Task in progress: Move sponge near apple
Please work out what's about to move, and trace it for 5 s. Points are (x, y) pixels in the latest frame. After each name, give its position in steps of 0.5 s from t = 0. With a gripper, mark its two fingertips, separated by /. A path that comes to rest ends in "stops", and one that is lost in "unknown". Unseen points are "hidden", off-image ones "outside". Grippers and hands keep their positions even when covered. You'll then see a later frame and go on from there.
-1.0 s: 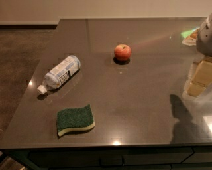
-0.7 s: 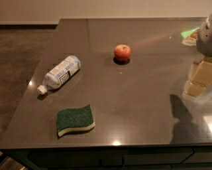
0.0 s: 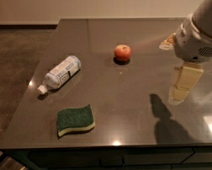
green and yellow sponge: (76, 120) (76, 120) (76, 120) (76, 120) (76, 120) (76, 120) (76, 120) (75, 117) (77, 106) (87, 84) (102, 67)
robot gripper: (174, 103)/(162, 47) (155, 115)/(138, 59) (135, 127)/(116, 73) (122, 135)/(102, 83) (111, 140)/(92, 89) (102, 144)/(84, 92) (92, 141)/(80, 98) (88, 129)/(83, 103) (88, 115)/(86, 95) (97, 93)/(95, 76) (110, 75)/(109, 61)

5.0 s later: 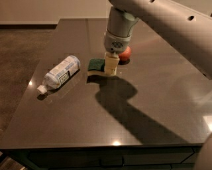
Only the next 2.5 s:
green and yellow sponge: (102, 67) (112, 62) (118, 61) (123, 62) (125, 64) (127, 66)
robot gripper: (110, 75)/(109, 61) (120, 69)/(118, 56) (126, 68)/(125, 56) (130, 69)/(129, 55) (132, 70)/(131, 54) (133, 72)/(133, 52)

